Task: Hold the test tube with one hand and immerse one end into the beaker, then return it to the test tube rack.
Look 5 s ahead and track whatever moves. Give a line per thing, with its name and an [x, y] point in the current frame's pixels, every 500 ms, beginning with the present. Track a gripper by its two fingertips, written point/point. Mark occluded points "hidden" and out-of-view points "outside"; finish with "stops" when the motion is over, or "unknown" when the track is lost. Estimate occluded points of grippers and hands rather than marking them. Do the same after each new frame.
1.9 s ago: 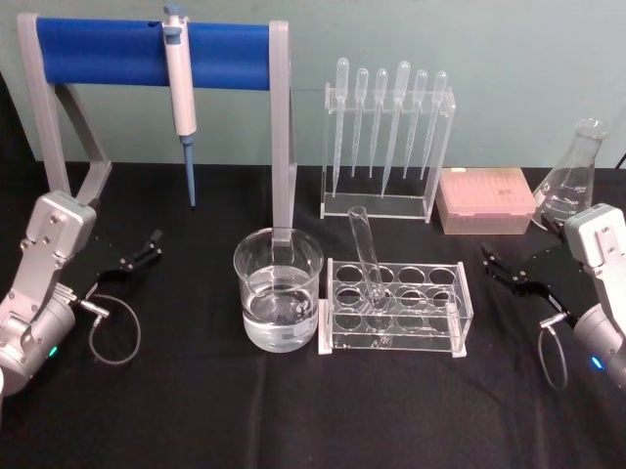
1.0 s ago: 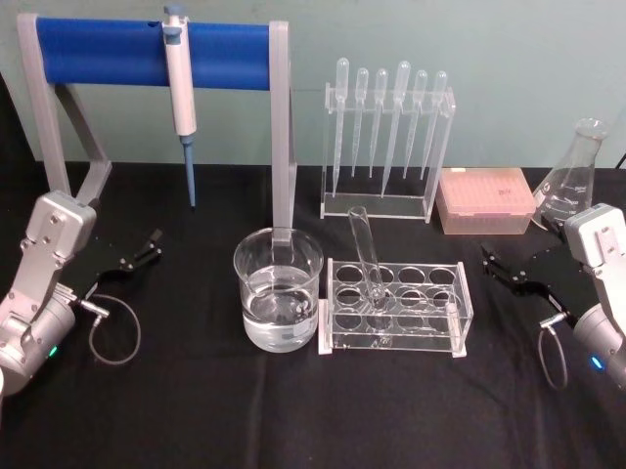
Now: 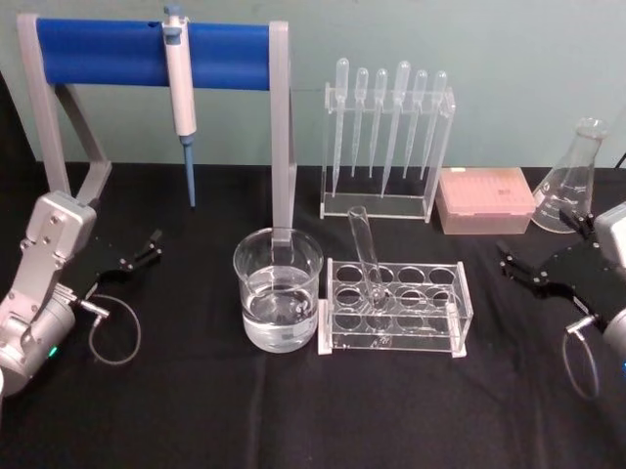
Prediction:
glass test tube: [371, 274] [371, 274] [371, 274] [371, 274] [373, 269] [385, 247] [397, 219] [398, 216] stops
robot's right gripper: [503, 251]/[561, 217] [436, 281]/[482, 235] [357, 274]/[398, 227] [341, 269]/[376, 226] [346, 254]/[365, 232] [357, 234]/[368, 223] [376, 188]/[389, 178] stops

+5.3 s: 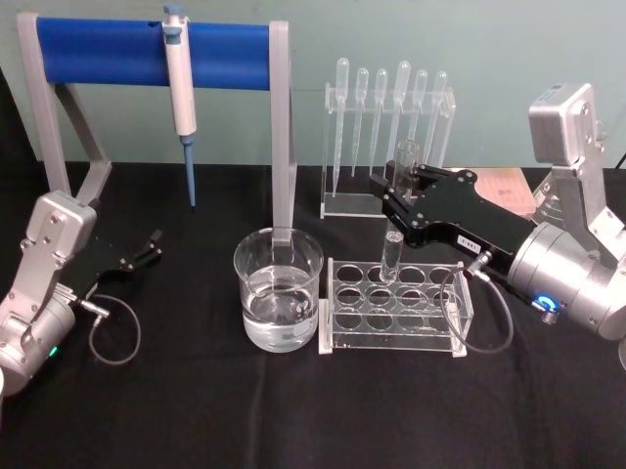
glass test tube: [398, 213] [398, 213] [398, 213] [398, 213] [398, 213] [398, 213] [384, 203] [350, 179] [302, 178] [281, 230] [282, 254]
robot's right gripper: [375, 187]/[388, 177] [375, 187]/[388, 177] [375, 187]/[388, 177] [376, 187]/[388, 177] [376, 187]/[388, 177] [376, 187]/[388, 177] [376, 187]/[388, 177] [358, 171]/[371, 160] [272, 149]/[284, 136] [252, 210]/[264, 198] [259, 236]/[270, 225]

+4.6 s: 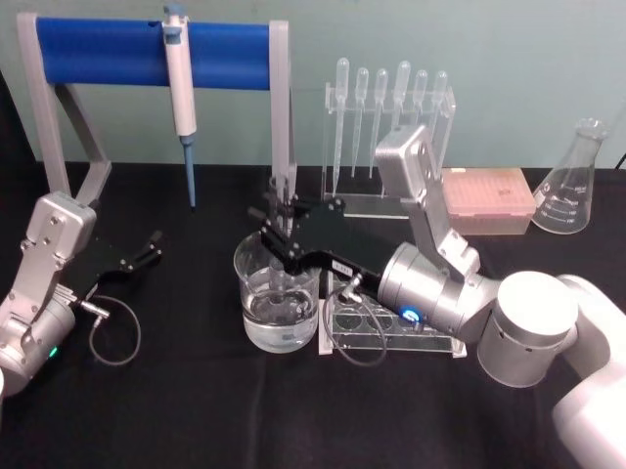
glass test tube: [280, 241] [283, 257] stops
robot's right gripper: [255, 220]/[266, 208] [259, 236]/[270, 225] stops

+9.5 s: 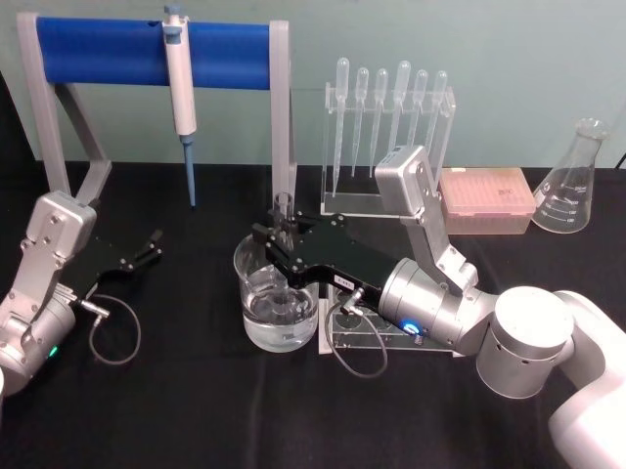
glass test tube: [283, 255] [283, 255] [283, 255] [283, 255] [283, 255] [282, 248] [278, 209] [305, 158] [363, 174] [386, 221] [384, 241]
robot's right gripper: [259, 235]/[270, 224] [259, 235]/[270, 224] [259, 235]/[270, 224] [259, 235]/[270, 224] [259, 235]/[270, 224] [259, 235]/[270, 224] [250, 187]/[262, 174] [268, 112]/[282, 99] [353, 153]/[366, 140] [362, 199]/[375, 188] [361, 217]/[373, 206]

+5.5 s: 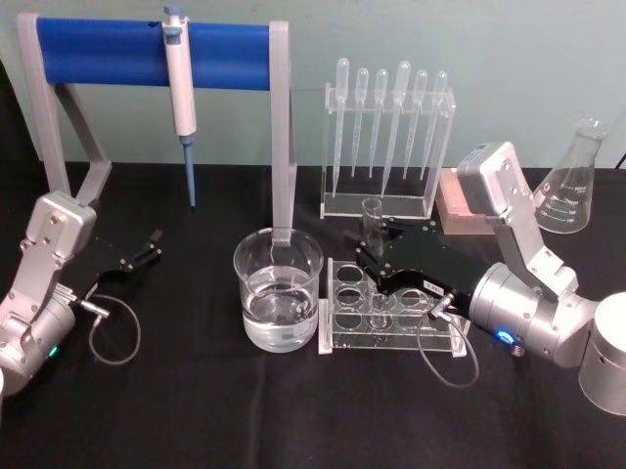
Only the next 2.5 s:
robot's right gripper: [351, 241]/[362, 231] [347, 255]/[370, 234] [425, 294]/[474, 258] [515, 255]/[578, 234] [488, 273]/[547, 252] [489, 271]/[549, 250]

